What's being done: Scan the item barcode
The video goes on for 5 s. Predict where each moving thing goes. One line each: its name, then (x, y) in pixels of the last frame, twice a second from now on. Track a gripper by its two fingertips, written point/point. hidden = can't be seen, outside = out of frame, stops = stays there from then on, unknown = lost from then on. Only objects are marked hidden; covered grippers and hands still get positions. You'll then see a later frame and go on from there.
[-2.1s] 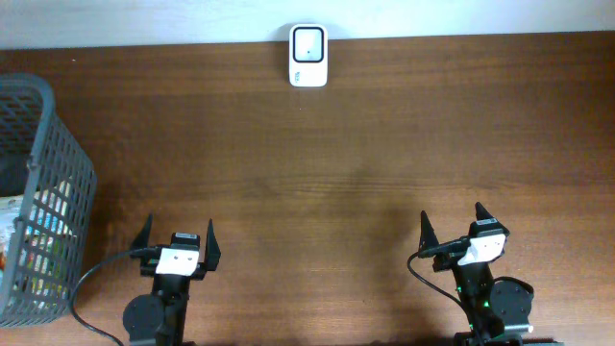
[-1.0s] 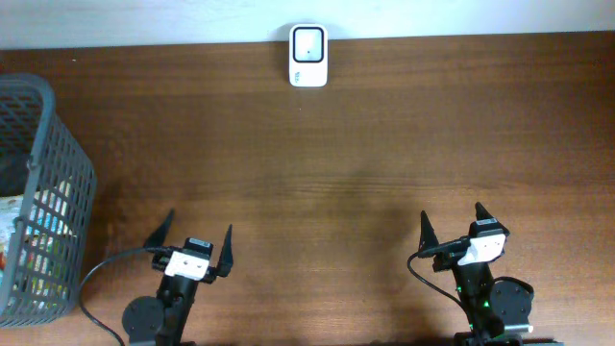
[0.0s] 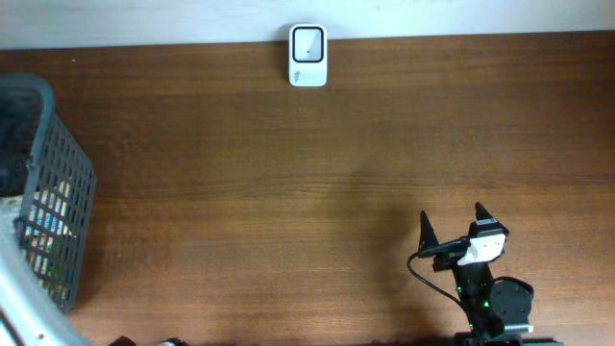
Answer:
pale yellow snack bag: (27, 219) (28, 219) (28, 198) (58, 122) (275, 163) (279, 182) (280, 189) stops
robot's left gripper: outside/(1, 98) (11, 226)/(30, 187) (42, 227)/(45, 221) outside (272, 175)/(285, 175) (270, 151)/(270, 151) (260, 170)/(260, 170) outside (7, 269)/(20, 228) outside (6, 251)/(13, 225)

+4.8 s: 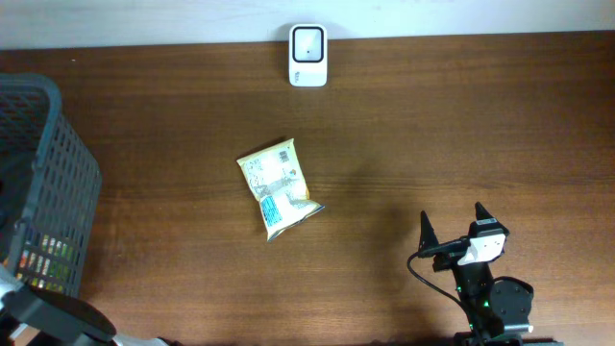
orange tissue pack: (29, 261) hidden (6, 235) (74, 131) (183, 173) (233, 212) stops
robot's left gripper: outside (24, 272)/(32, 247) (15, 237)/(15, 237) outside (235, 174)/(235, 174) (199, 111)/(246, 102) outside outside/(11, 243) (14, 285)/(14, 285) (15, 275)/(16, 272) outside

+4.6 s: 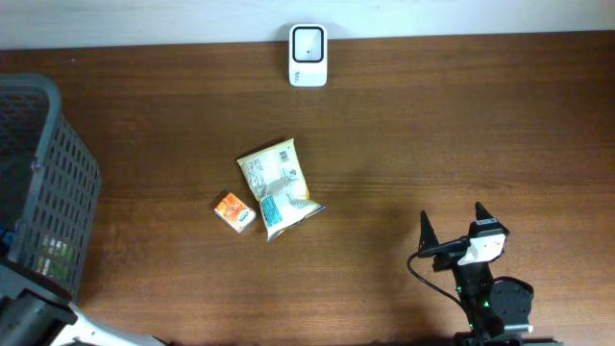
pale yellow snack bag: (280, 189) (280, 189) (280, 189) (288, 185) (299, 181) stops
orange tissue pack: (234, 212) (234, 212) (234, 212) (244, 212) (257, 211) stops
teal tissue pack: hidden hidden (213, 204) hidden hidden (247, 180) stops
green snack packet: (53, 267) (52, 267) (50, 267) (50, 267) (50, 267) (50, 267) (50, 267) (50, 267) (50, 267) (50, 267) (25, 242)
robot's left gripper: (15, 274)/(16, 272) outside (228, 187)/(228, 187) (216, 222)/(216, 222) (265, 183)/(265, 183) (141, 96)/(196, 80) (3, 258)/(33, 210) (46, 254)/(59, 241) (39, 259)/(61, 239) (53, 251)/(62, 243) outside/(10, 215)

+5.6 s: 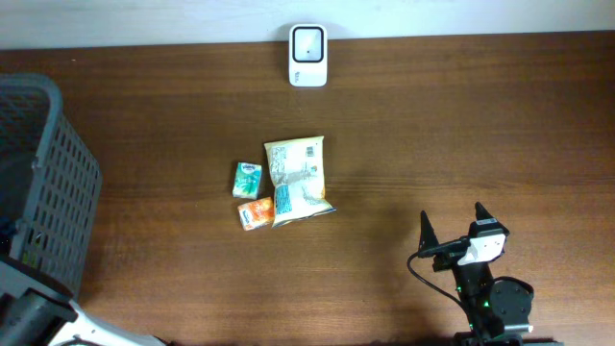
green snack packet: (27, 254) (29, 245) (26, 236) (23, 227) (22, 215) (54, 157) (115, 58) (326, 120) (362, 171) stops
robot's left gripper: (9, 286)/(48, 249) (2, 276)/(42, 248) (17, 251)/(50, 227) outside/(28, 200) outside/(35, 240) (32, 237)/(36, 236) (108, 99)/(113, 99) (342, 157)/(344, 159) (343, 177)/(385, 176) (171, 94)/(225, 97) (168, 96)/(222, 99)

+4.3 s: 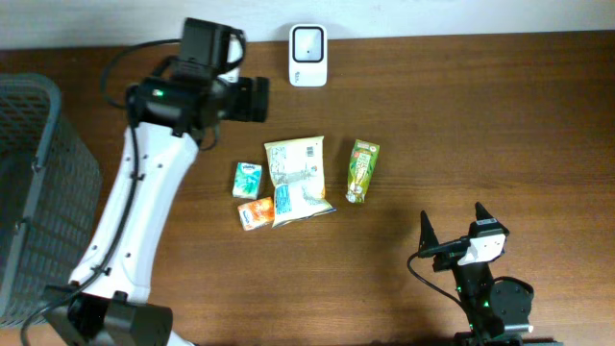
green snack packet: (362, 171) (362, 171) (362, 171) (362, 171) (362, 171) (367, 169) (370, 169) (345, 139) (312, 43) (325, 23) (346, 40)
robot's left gripper: (208, 91)/(262, 96) (168, 94)/(222, 97) (143, 98)/(197, 95) stops
robot's right gripper: (424, 212)/(473, 203) (424, 212)/(473, 203) (422, 213)/(471, 203) (392, 189)/(431, 178) (351, 181)/(378, 192) (375, 183)/(393, 184) (383, 187)/(385, 187) (342, 155)/(342, 155) (333, 35)/(334, 34) (351, 35)/(351, 35) (343, 43)/(344, 43)

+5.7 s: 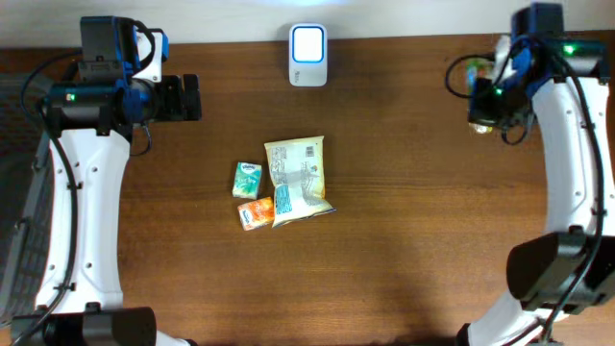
pale yellow snack bag: (299, 181) (299, 181) (299, 181) (299, 181) (322, 170) (340, 162) (330, 162) (322, 151) (338, 123) (350, 87) (344, 32)
green snack packet: (480, 95) (533, 163) (511, 151) stops
robot's right gripper: (479, 117)/(480, 117) (519, 171)/(520, 171) (496, 149)/(504, 161) (304, 163)/(304, 164) (337, 181)/(341, 181) (335, 164)/(335, 164) (366, 152)/(382, 159) (339, 164)/(340, 164) (393, 121)/(393, 121) (371, 68)/(372, 68) (339, 31)/(339, 31)

